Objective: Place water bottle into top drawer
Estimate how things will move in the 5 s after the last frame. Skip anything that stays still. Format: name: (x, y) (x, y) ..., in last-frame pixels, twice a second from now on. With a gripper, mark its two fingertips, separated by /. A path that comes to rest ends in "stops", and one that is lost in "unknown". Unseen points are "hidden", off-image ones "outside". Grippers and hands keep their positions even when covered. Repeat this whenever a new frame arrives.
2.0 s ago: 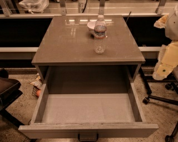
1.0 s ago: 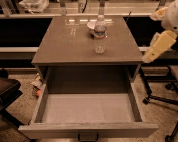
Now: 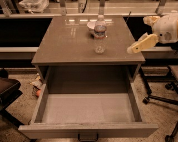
robot gripper with yellow fingers: (128, 51)/(144, 20) (124, 49)/(140, 20) (117, 47)/(132, 21) (109, 44)/(122, 23) (102, 41)/(112, 24) (96, 37)/(103, 25) (92, 32)/(96, 26) (91, 32)/(95, 26) (90, 33)/(95, 25) (90, 33)/(95, 24) (90, 33)/(95, 23)

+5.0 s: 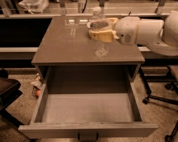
clear plastic water bottle: (99, 32) (100, 59) (98, 73) (92, 76) (89, 77) (86, 79) (82, 83) (78, 86) (76, 89) (75, 90) (75, 90)
robot gripper with yellow fingers: (90, 33)/(95, 23) (91, 59)/(97, 50) (90, 73)/(95, 64) (85, 76)/(90, 67) (82, 77)/(86, 69) (79, 79)/(83, 71) (76, 84)/(80, 75) (71, 87)/(76, 78) (69, 89)/(74, 81) (68, 90)/(73, 82) (68, 90)/(73, 82)

